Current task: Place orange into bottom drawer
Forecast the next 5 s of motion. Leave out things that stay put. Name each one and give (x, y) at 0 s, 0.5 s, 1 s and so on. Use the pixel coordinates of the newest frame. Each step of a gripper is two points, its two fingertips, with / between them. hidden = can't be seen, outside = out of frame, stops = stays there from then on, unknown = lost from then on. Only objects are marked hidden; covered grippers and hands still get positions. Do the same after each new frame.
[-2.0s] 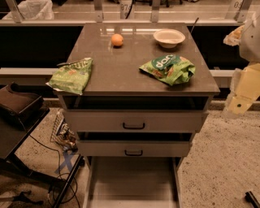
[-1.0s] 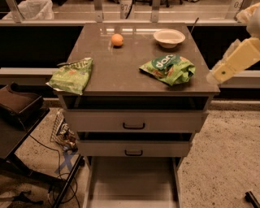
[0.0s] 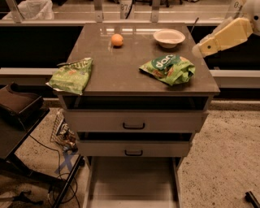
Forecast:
robot gripper: (196, 53)/(194, 49) (169, 48)/(168, 44) (133, 45)/(131, 41) (106, 48)/(106, 44) (104, 48)/(104, 44) (107, 46)/(107, 42) (110, 42)/(110, 39) (107, 46)/(107, 42) (106, 48)/(107, 43) (106, 47)/(109, 41) (107, 43)/(113, 38)

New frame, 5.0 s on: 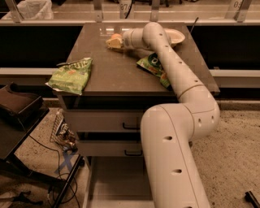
orange: (117, 40) (116, 40) (117, 34) (119, 26) (120, 18) hidden hidden (191, 9) (190, 19) (188, 34) (181, 52)
robot gripper: (107, 43)/(113, 38) (108, 43)/(114, 37) (109, 37)/(116, 31) (111, 30)/(117, 23) (112, 22)/(119, 15) outside outside (175, 19)/(189, 2) (175, 28)/(189, 11) (174, 43)/(188, 25) (166, 60)/(181, 41)

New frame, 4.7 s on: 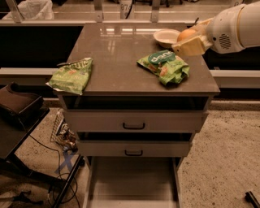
orange: (188, 39) (178, 58) (179, 91) (186, 129) (187, 142) (179, 147) (159, 162) (151, 174) (146, 178) (140, 182) (132, 188)
robot gripper: (173, 48)/(188, 29) (163, 66)/(177, 48) (165, 98)/(177, 79) (173, 137)/(181, 118) (175, 149)/(181, 132) (167, 154)/(173, 138) (149, 169)/(155, 154) (143, 182)/(148, 167) (139, 187)/(143, 171) (134, 190)/(138, 175) (126, 196)/(130, 182)

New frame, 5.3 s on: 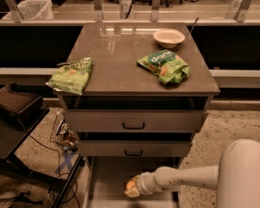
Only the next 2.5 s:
orange: (132, 186) (131, 192) (130, 199) hidden hidden hidden
robot gripper: (125, 193)/(131, 180) (124, 198)/(131, 187) (123, 204)/(130, 194) (123, 205)/(131, 197) (122, 206)/(131, 200) (122, 206)/(131, 202)

